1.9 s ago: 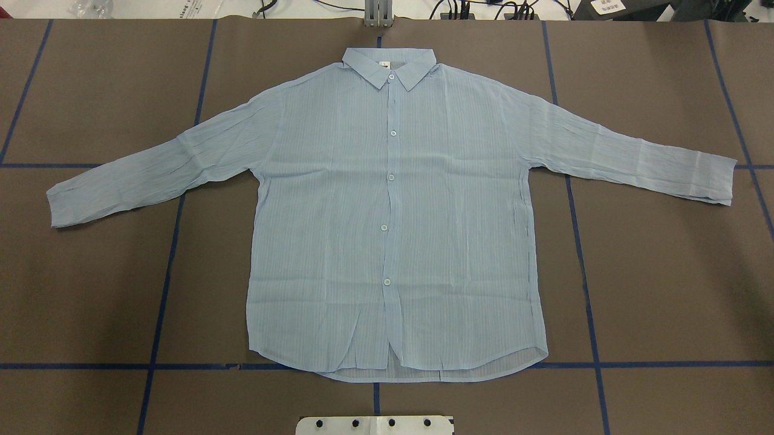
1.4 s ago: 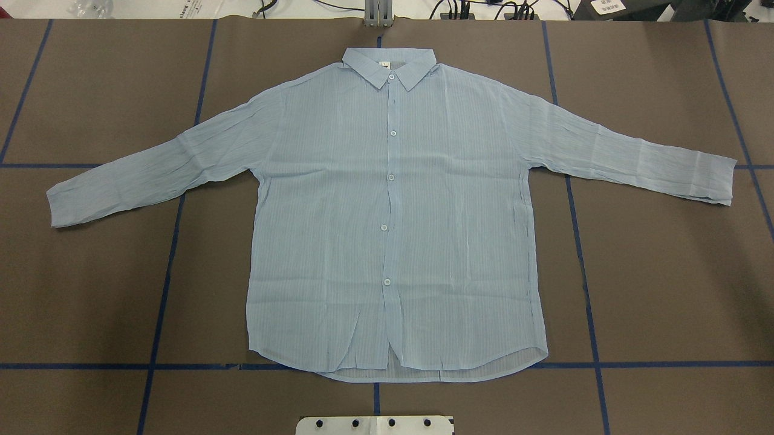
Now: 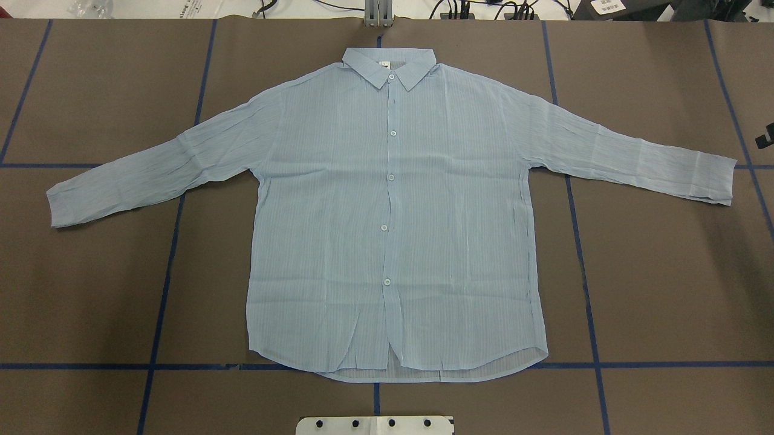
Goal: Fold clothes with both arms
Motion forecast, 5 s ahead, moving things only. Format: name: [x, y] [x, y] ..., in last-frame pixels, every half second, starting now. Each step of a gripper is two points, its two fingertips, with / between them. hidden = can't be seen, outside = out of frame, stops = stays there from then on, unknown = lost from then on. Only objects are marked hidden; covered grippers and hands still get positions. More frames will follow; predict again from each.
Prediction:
robot's right gripper: [758, 144]/outside [716, 139]/[756, 134] [716, 153]/[754, 148] [720, 161]/[753, 155] [721, 165]/[748, 159] [721, 167]/[744, 162] [728, 162]/[728, 162] [712, 143]/[712, 143] [670, 129]/[670, 129] [562, 129]/[562, 129] [458, 111]/[458, 112]

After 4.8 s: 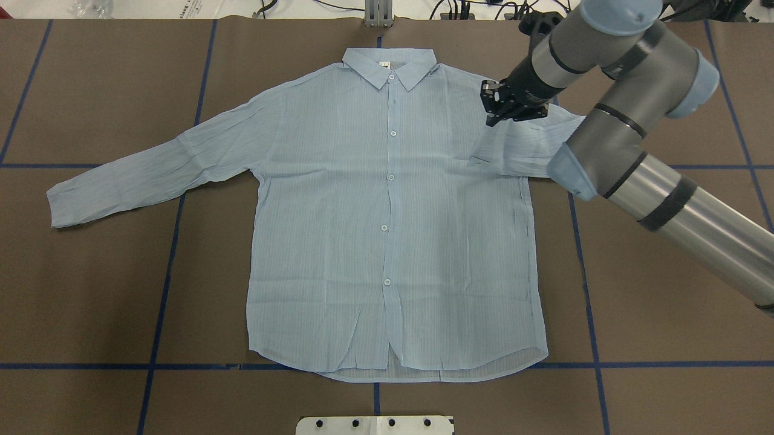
robot's left gripper: outside outside outside outside outside outside outside outside [16, 173]/[50, 176] [36, 184]/[63, 186] [41, 187]/[63, 189]
robot's right gripper: [491, 122]/[491, 122] [409, 102]/[409, 102] [359, 105]/[359, 105] [342, 102]/[342, 102] [338, 103]/[340, 103] [299, 88]/[327, 101] [337, 113]/[379, 137] [430, 148]/[473, 172] [479, 170]/[522, 190] [485, 175]/[528, 194] [485, 175]/[528, 194]

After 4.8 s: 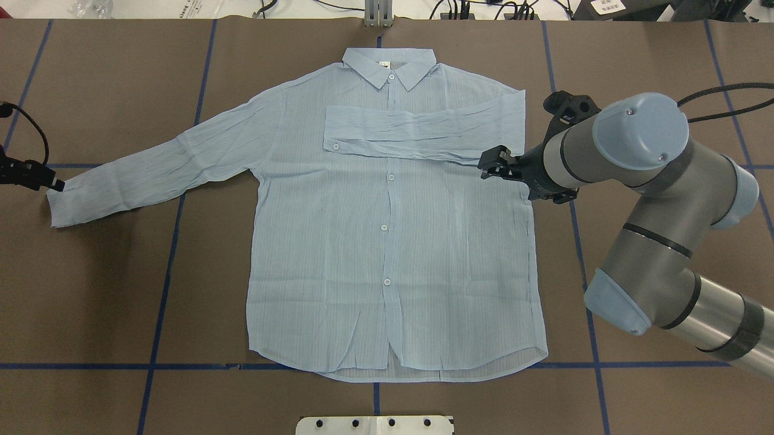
light blue button-up shirt: [369, 213] [369, 213] [369, 213] [369, 213] [377, 213] [387, 215] [394, 218] stops
robot's left gripper: [40, 187]/[63, 188] [43, 190]/[65, 191] [49, 193]/[67, 194] [66, 189]/[67, 189] [122, 148]/[122, 148] [259, 117]/[260, 117] [381, 101]/[382, 101] [419, 115]/[419, 115] [440, 122]/[441, 122] [450, 123]/[458, 117] [441, 130]/[476, 103]
robot's right gripper: [485, 175]/[528, 194] [485, 175]/[528, 194] [485, 175]/[528, 194] [485, 174]/[528, 194] [501, 174]/[544, 191] [560, 171]/[606, 183] [592, 170]/[638, 178] [597, 170]/[644, 179] [603, 174]/[650, 181] [604, 176]/[651, 183] [596, 181]/[643, 188]

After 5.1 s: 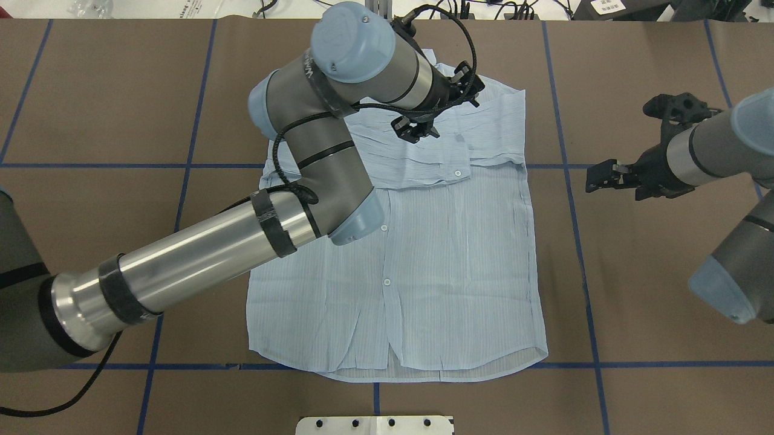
robot's left gripper: [436, 132]/[472, 105] [365, 161]/[399, 135] [332, 174]/[365, 149] [329, 173]/[363, 148] [329, 173]/[362, 147] [326, 174]/[360, 148] [324, 175]/[358, 150] [299, 218]/[334, 194] [253, 315]/[299, 296] [237, 344]/[279, 328] [240, 346]/[270, 334]
robot's right gripper: [590, 186]/[635, 193] [535, 233]/[577, 249] [522, 297]/[558, 324] [528, 330]/[562, 355] [529, 334]/[560, 356] [530, 336]/[554, 354] [540, 344]/[543, 346] stops

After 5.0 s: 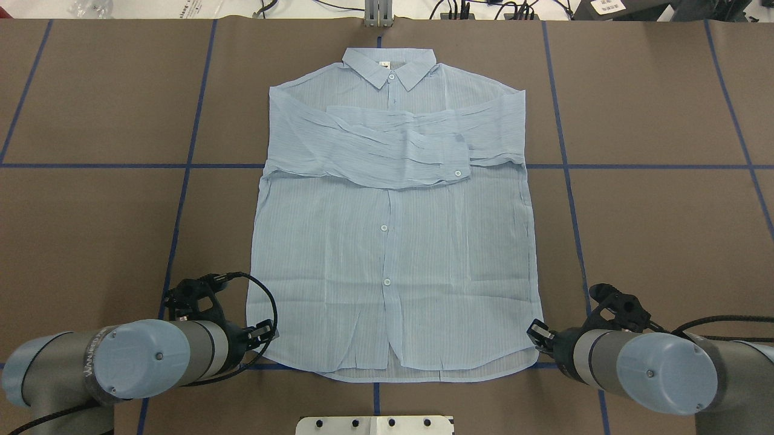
light blue button-up shirt: [395, 221] [395, 221] [395, 224] [395, 226] [395, 229] [396, 232] [397, 234] [397, 194] [396, 182] [395, 170] [394, 161]
robot's left gripper: [239, 346]/[271, 333] [244, 351]/[268, 341] [248, 354]/[264, 347] [251, 353]/[251, 353] [245, 365]/[246, 365] [245, 382]/[245, 382] [242, 315]/[242, 314] [239, 227]/[239, 227] [242, 183]/[243, 183] [253, 139]/[253, 139] [259, 109]/[259, 109]
robot's right gripper: [540, 344]/[541, 344] [539, 342]/[539, 342] [540, 339]/[540, 339] [542, 337]/[543, 337] [558, 344]/[558, 344] [572, 358]/[572, 359] [569, 309]/[569, 309] [574, 240]/[575, 240] [564, 184]/[564, 184] [550, 145]/[550, 145] [539, 112]/[540, 112]

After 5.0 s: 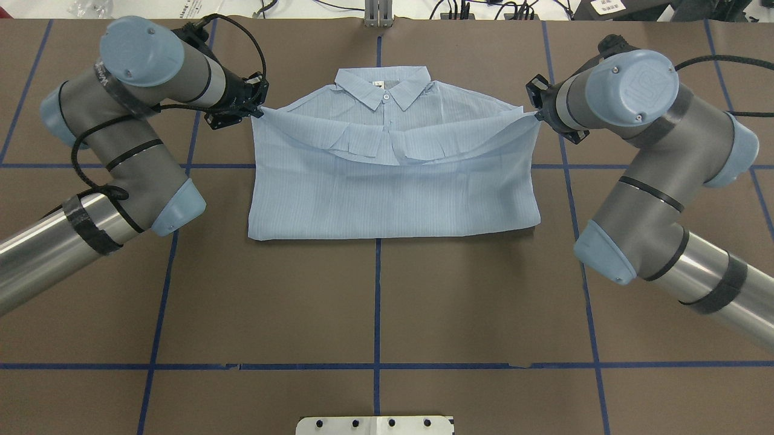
robot's left gripper: [259, 111]/[259, 111] [269, 90]/[269, 90] [269, 88]/[269, 88] [266, 89]/[267, 88] [264, 87]/[271, 82] [259, 83]/[267, 78] stops
robot's right gripper: [540, 114]/[540, 114] [535, 105]/[535, 105] [532, 104]/[532, 104] [527, 103]/[528, 103] [516, 99]/[528, 110] [521, 161]/[539, 176] [523, 197]/[544, 215] [519, 201]/[541, 221] [512, 198]/[532, 217] [518, 201]/[523, 206] [529, 218]/[529, 219]

